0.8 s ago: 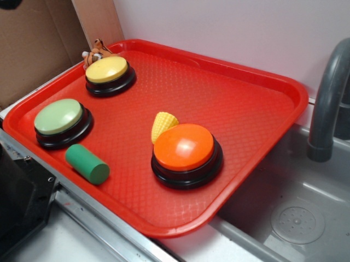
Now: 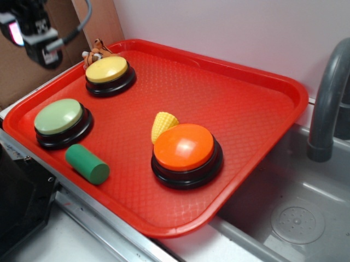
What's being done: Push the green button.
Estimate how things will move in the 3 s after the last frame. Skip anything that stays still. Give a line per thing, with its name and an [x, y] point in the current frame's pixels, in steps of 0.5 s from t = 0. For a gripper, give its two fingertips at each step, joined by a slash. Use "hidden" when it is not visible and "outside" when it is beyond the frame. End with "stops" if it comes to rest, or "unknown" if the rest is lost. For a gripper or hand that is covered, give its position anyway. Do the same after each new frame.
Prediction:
robot's right gripper: [26, 48]/[51, 65] [49, 99]/[69, 122] [50, 111]/[69, 131] [47, 105]/[66, 126] [25, 76]/[47, 93] [16, 59]/[39, 77] [16, 44]/[40, 63]

